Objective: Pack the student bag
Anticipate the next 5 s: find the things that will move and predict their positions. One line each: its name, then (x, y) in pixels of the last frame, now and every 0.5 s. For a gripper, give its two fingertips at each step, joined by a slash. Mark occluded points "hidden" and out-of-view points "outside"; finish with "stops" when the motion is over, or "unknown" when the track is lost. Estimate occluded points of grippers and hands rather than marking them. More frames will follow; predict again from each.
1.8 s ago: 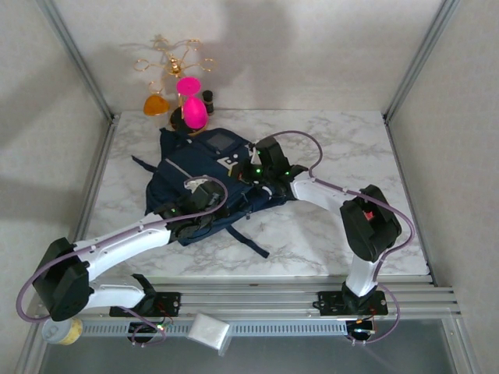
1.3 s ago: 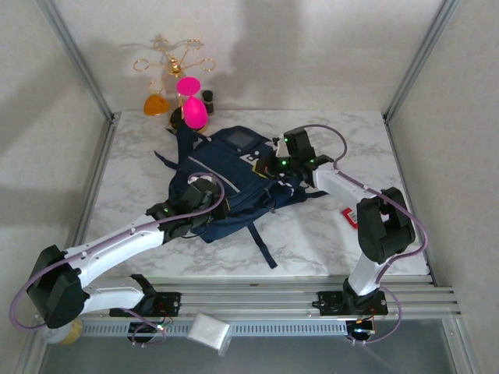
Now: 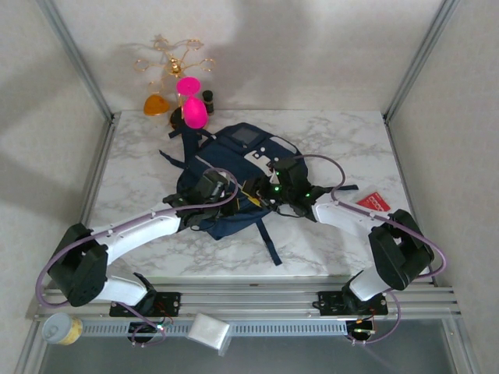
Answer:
navy blue backpack: (239, 177) (240, 175) (246, 174) (252, 172) (251, 172) (250, 171) (264, 177) (267, 178) (267, 178) (266, 177) (262, 172)
left gripper: (238, 200)/(239, 206) (238, 198)/(239, 203) (243, 193)/(244, 199) (247, 189)/(248, 194) (246, 189)/(247, 195) (238, 188)/(239, 193) (225, 189)/(225, 194) (228, 188)/(228, 194) (236, 187)/(237, 192) (238, 185)/(239, 190) (228, 183)/(229, 189)
right gripper: (242, 186)/(251, 199) (242, 187)/(247, 195) (261, 173)/(267, 183) (276, 161)/(283, 173) (257, 167)/(268, 181) (257, 170)/(263, 179) (286, 163)/(286, 169) (280, 165)/(284, 173) (262, 170)/(272, 183) (249, 172)/(260, 186) (246, 168)/(245, 174)

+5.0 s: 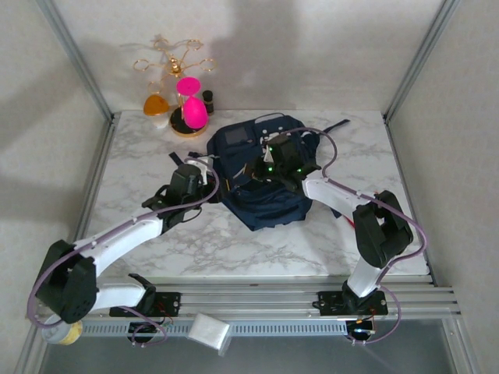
red flat packet with barcode: (366, 210) (366, 210) (366, 210) (366, 210) (366, 210) (366, 210) (361, 211) (356, 212) (352, 213) (350, 214) (342, 214)
left gripper: (227, 183)/(228, 189) (233, 195)/(234, 201) (250, 201)/(249, 207) (249, 185)/(255, 197) (242, 186)/(242, 192) (252, 190)/(257, 201) (286, 193)/(291, 203) (326, 197)/(328, 204) (348, 199)/(349, 205) (344, 200)/(345, 206) (340, 201)/(341, 206)
right gripper: (246, 168)/(244, 173) (263, 166)/(261, 172) (261, 164)/(260, 171) (260, 164)/(259, 170) (260, 163)/(258, 169) (304, 157)/(315, 172) (325, 163)/(340, 183) (340, 172)/(357, 195) (353, 183)/(370, 209) (359, 196)/(373, 223) (349, 204)/(358, 224)

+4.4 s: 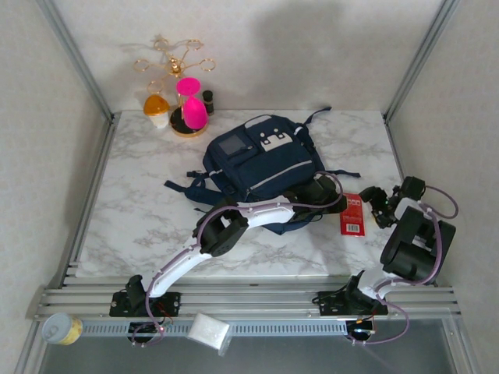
navy blue backpack: (264, 171) (263, 171) (262, 171) (261, 171) (261, 171) (261, 171) (256, 173) (249, 175) (243, 177) stops
red flat packet with barcode: (352, 214) (344, 214) (347, 204) (352, 192) (347, 186) (333, 184) hidden hidden hidden (260, 166) (260, 164)
left gripper: (345, 200)/(345, 206) (341, 201)/(342, 206) (331, 191)/(331, 198) (320, 178)/(318, 187) (299, 180)/(297, 188) (272, 192)/(269, 197) (267, 190)/(264, 194) (269, 184)/(265, 188) (270, 177)/(266, 182) (256, 175)/(253, 180) (254, 174)/(252, 179)
right gripper: (361, 195)/(377, 223) (351, 203)/(361, 223) (354, 197)/(360, 211) (360, 189)/(362, 196) (356, 183)/(355, 188) (344, 179)/(343, 184) (324, 174)/(323, 179) (301, 170)/(300, 175) (279, 165)/(278, 170) (269, 157)/(272, 167) (272, 163)/(271, 168)

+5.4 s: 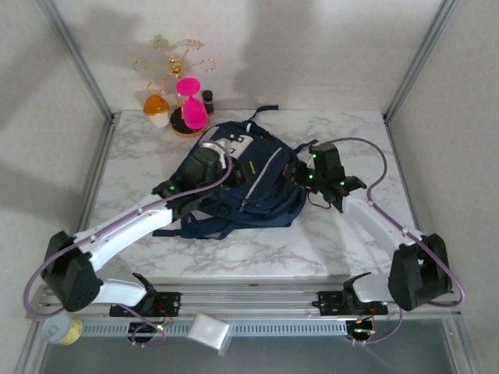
navy blue backpack: (242, 178) (242, 178) (242, 178) (242, 176) (242, 176) (239, 176) (237, 175) (236, 175) (226, 177) (200, 179) (197, 180)
left gripper: (251, 164)/(253, 172) (230, 180)/(230, 186) (214, 195)/(212, 199) (214, 195)/(213, 199) (215, 195)/(214, 199) (221, 180)/(224, 187) (232, 179)/(228, 196) (236, 184)/(231, 202) (214, 183)/(218, 188) (179, 186)/(183, 191) (174, 185)/(178, 189)
right gripper: (286, 168)/(283, 175) (252, 171)/(246, 186) (226, 176)/(217, 197) (226, 176)/(220, 196) (227, 176)/(221, 195) (239, 197)/(239, 206) (247, 212)/(252, 215) (248, 213)/(253, 215) (249, 212)/(255, 212) (241, 211)/(247, 211) (206, 210)/(215, 217)

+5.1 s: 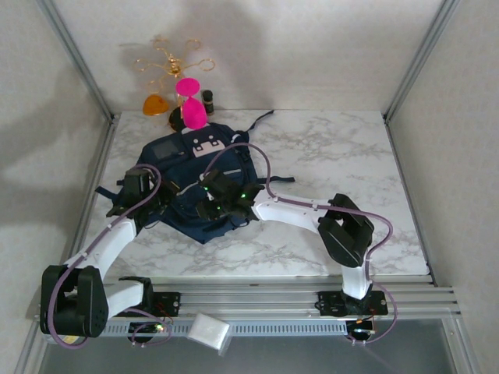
navy blue backpack: (197, 180) (197, 180) (197, 180) (197, 180) (195, 180) (194, 181) (193, 181) (190, 182) (185, 182) (182, 183) (180, 184)
left gripper: (175, 184)/(179, 189) (175, 183)/(179, 188) (175, 182)/(179, 186) (174, 178)/(174, 187) (175, 177)/(170, 191) (182, 182)/(181, 192) (190, 188)/(192, 193) (189, 191)/(193, 194) (175, 190)/(180, 194) (169, 184)/(173, 189) (168, 178)/(172, 183)
right gripper: (198, 210)/(207, 219) (196, 208)/(203, 213) (205, 211)/(209, 213) (212, 209)/(217, 211) (223, 206)/(229, 207) (224, 208)/(230, 209) (225, 210)/(230, 211) (224, 206)/(231, 210) (220, 194)/(231, 206) (230, 174)/(240, 189) (241, 159)/(249, 175)

